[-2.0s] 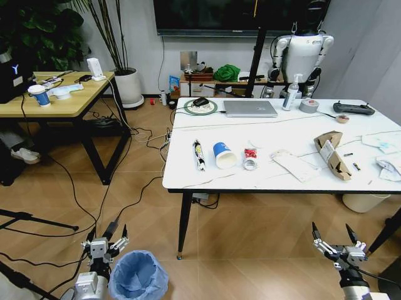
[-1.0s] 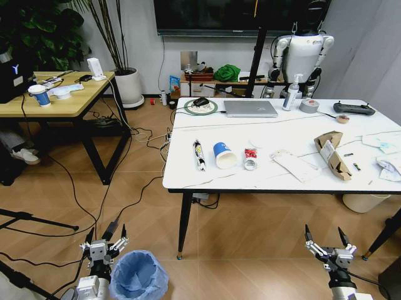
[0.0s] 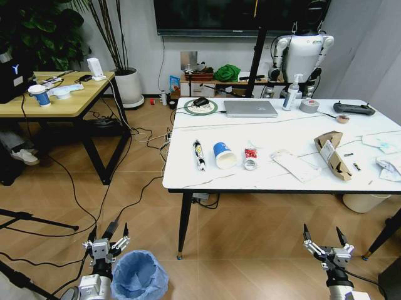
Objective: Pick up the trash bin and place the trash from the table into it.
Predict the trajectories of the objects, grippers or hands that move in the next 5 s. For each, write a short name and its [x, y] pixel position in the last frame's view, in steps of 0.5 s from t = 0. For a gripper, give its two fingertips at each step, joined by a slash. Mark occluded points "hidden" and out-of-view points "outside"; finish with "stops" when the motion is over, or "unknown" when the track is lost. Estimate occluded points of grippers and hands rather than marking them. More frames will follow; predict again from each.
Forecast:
trash bin with blue liner: [138, 277] [139, 277] [139, 276] [139, 274] [138, 273] [138, 272] [137, 271] [136, 270] [135, 270] [133, 269] [132, 268]
blue and white paper cup: [224, 156] [224, 154] [225, 152] [225, 148] [226, 144] [227, 140] [227, 136] [228, 132] [229, 127] [230, 123] [230, 120]
long black and white snack wrapper: [199, 156] [199, 154] [199, 151] [199, 148] [199, 144] [200, 140] [200, 136] [200, 132] [200, 127] [200, 123] [200, 121]
robot's left gripper: [98, 228]/[125, 225] [100, 228]/[127, 225] [100, 227]/[127, 224] [102, 229]/[128, 225] [105, 229]/[131, 226] [104, 232]/[130, 229] [104, 234]/[130, 231] [103, 236]/[129, 233] [103, 242]/[129, 239] [101, 244]/[127, 240] [85, 267]/[111, 262]
robot's right gripper: [335, 229]/[308, 227] [336, 229]/[308, 227] [337, 227]/[309, 225] [337, 226]/[309, 224] [337, 228]/[309, 226] [336, 229]/[308, 227] [335, 229]/[307, 227] [332, 229]/[305, 228] [325, 231]/[299, 230] [319, 228]/[293, 226] [311, 229]/[286, 227]

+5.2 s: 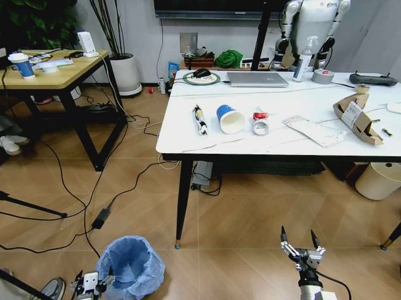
trash bin with blue liner: [131, 268] [131, 268] [131, 269] [137, 268] [145, 265] [155, 261] [170, 259] [182, 256] [181, 253] stops
robot's left gripper: [83, 273]/[109, 268] [92, 274]/[115, 269] [95, 275]/[113, 271] [102, 273]/[107, 272] [111, 266]/[111, 266] [130, 246]/[130, 246] [151, 242]/[151, 242] [153, 240]/[153, 240] [146, 224]/[146, 224] [152, 226]/[152, 226] [154, 227]/[154, 227]
robot's right gripper: [310, 232]/[285, 229] [313, 236]/[288, 232] [314, 236]/[288, 232] [314, 234]/[288, 231] [315, 233]/[290, 230] [322, 232]/[295, 229] [329, 236]/[301, 233] [336, 242]/[308, 239] [341, 244]/[311, 240] [350, 245]/[320, 240] [353, 245]/[323, 240]

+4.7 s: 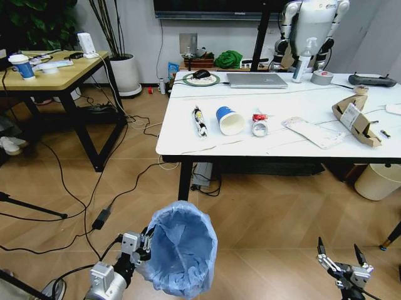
trash bin with blue liner: [180, 249] [181, 252] [182, 254] [184, 253] stops
blue and white paper cup: [231, 121] [229, 126] [228, 132] [227, 136] [227, 141] [226, 146] [225, 150] [224, 154] [224, 158] [223, 161] [222, 165]
long black and white snack wrapper: [200, 122] [200, 127] [200, 132] [200, 136] [200, 141] [199, 146] [199, 150] [199, 154] [199, 158] [199, 161] [199, 164]
robot's left gripper: [153, 225]/[153, 225] [155, 229]/[155, 229] [155, 231]/[156, 231] [156, 231]/[156, 231] [156, 231]/[157, 231] [157, 232]/[157, 232] [156, 234]/[156, 234] [157, 233]/[157, 233] [155, 233]/[155, 233] [154, 237]/[154, 237] [154, 237]/[154, 237]
robot's right gripper: [353, 246]/[322, 240] [353, 245]/[322, 240] [353, 244]/[322, 239] [351, 243]/[321, 238] [351, 243]/[321, 238] [352, 243]/[321, 238] [350, 242]/[320, 237] [350, 241]/[320, 237] [346, 240]/[316, 235] [342, 237]/[312, 233] [344, 234]/[315, 231]

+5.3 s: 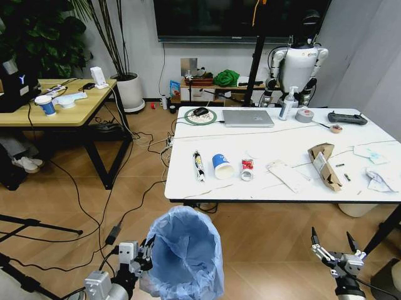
trash bin with blue liner: [184, 256] [180, 254] [173, 259] [170, 257] [168, 255] [165, 254] stops
blue and white paper cup: [222, 166] [222, 166] [222, 166] [222, 166] [222, 166] [222, 166] [222, 166] [222, 166] [222, 165] [219, 163] [217, 157]
robot's left gripper: [153, 236]/[153, 236] [148, 237]/[148, 237] [142, 241]/[142, 241] [135, 241]/[135, 241] [134, 241]/[134, 241] [130, 240]/[130, 240] stops
robot's right gripper: [345, 234]/[316, 230] [343, 227]/[313, 225] [331, 192]/[303, 190] [300, 175]/[277, 175] [258, 182]/[240, 182] [236, 172]/[218, 172] [228, 174]/[211, 174] [223, 164]/[206, 164] [218, 164]/[205, 163] [215, 162]/[211, 162] [215, 164]/[215, 164]

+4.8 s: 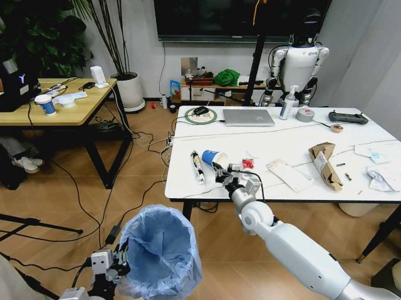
trash bin with blue liner: [160, 253] [165, 254] [189, 241] [208, 235] [211, 239] [211, 238] [212, 239] [205, 242] [196, 243] [186, 245] [184, 244]
blue and white paper cup: [216, 159] [220, 154] [240, 140] [241, 148] [215, 173] [204, 198] [206, 234] [205, 245] [194, 247] [183, 249] [181, 248]
robot's left gripper: [126, 240]/[126, 240] [131, 241]/[131, 241] [154, 221]/[154, 221] [179, 222]/[179, 222] [179, 225]/[179, 225] [178, 222]/[178, 222] [180, 224]/[180, 223] [173, 226]/[173, 226] [163, 227]/[163, 227] [151, 230]/[151, 230] [151, 229]/[151, 229]
robot's right gripper: [214, 163]/[214, 163] [221, 157]/[221, 157] [242, 146]/[242, 146] [255, 147]/[255, 147] [226, 183]/[226, 183] [219, 213]/[219, 213] [219, 221]/[218, 226] [235, 167]/[226, 181] [230, 150]/[211, 157] [218, 162]/[200, 169] [210, 171]/[192, 178]

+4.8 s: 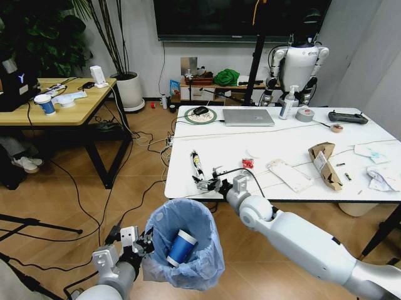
trash bin with blue liner: [184, 244] [184, 244] [184, 243] [187, 241] [193, 239] [194, 241] [197, 240] [197, 241] [195, 240] stops
blue and white paper cup: [181, 248] [182, 247] [182, 247] [184, 245] [192, 242] [193, 244] [195, 243] [195, 244] [194, 243] stops
long black and white snack wrapper: [197, 166] [197, 166] [192, 167] [196, 153] [184, 140] [196, 197] [195, 203] [200, 238] [198, 238] stops
robot's left gripper: [151, 229]/[151, 229] [151, 229]/[151, 229] [151, 229]/[151, 229] [154, 227]/[154, 227] [160, 224]/[161, 224] [162, 225]/[163, 225] [164, 224]/[165, 224] [164, 225]/[164, 225] [163, 225]/[163, 225] stops
robot's right gripper: [213, 169]/[195, 176] [205, 172]/[191, 178] [200, 174]/[196, 175] [206, 160]/[206, 160] [210, 151]/[210, 151] [221, 199]/[221, 199] [219, 205]/[218, 209] [220, 176]/[213, 195] [257, 153]/[237, 159] [259, 168]/[239, 171] [259, 171]/[239, 173]

